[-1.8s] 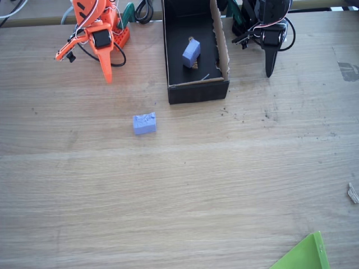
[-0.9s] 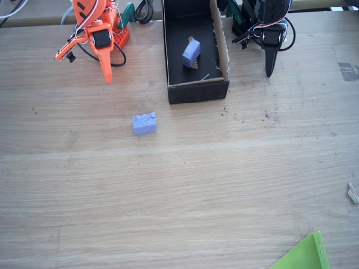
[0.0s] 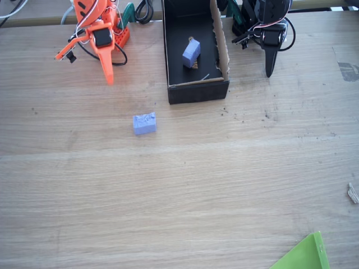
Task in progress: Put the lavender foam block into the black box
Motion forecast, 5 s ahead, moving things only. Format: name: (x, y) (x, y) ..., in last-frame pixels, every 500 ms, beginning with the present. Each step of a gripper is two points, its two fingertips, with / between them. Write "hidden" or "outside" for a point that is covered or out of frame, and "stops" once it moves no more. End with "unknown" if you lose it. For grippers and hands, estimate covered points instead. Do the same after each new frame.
left gripper: (111, 83)/(110, 81) (114, 68)/(115, 66) (113, 65)/(115, 64) (115, 77)/(116, 75) (125, 83)/(124, 80) (127, 85)/(128, 82) (143, 78)/(145, 75) (139, 79)/(142, 77) (138, 84)/(141, 81) (141, 89)/(142, 87) (138, 97)/(137, 94)

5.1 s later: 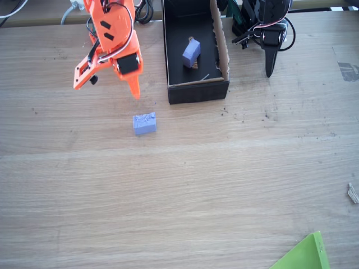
lavender foam block: (144, 123) (144, 123) (144, 123) (144, 123) (144, 123) (144, 123) (144, 123) (144, 123) (146, 125) (146, 117) (143, 74)
left gripper: (137, 99)/(136, 95) (151, 116)/(139, 97) (149, 120)/(136, 94) (153, 129)/(139, 102) (155, 128)/(141, 103) (156, 127)/(142, 104) (156, 134)/(142, 110) (156, 141)/(142, 115) (156, 145)/(144, 121) (147, 123)/(144, 113) (145, 79)/(141, 71)

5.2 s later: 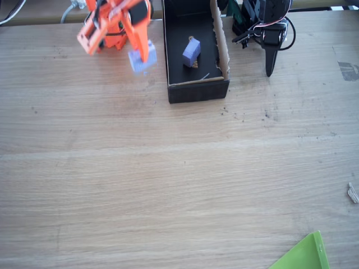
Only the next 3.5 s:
lavender foam block: (142, 57) (154, 44) (195, 29) (205, 57) (211, 75) stops
left gripper: (145, 62)/(140, 54) (156, 47)/(150, 41) (200, 30)/(194, 26) (193, 18)/(187, 14) (157, 18)/(154, 15) (81, 38)/(82, 35) (92, 57)/(93, 54) (103, 76)/(103, 73)

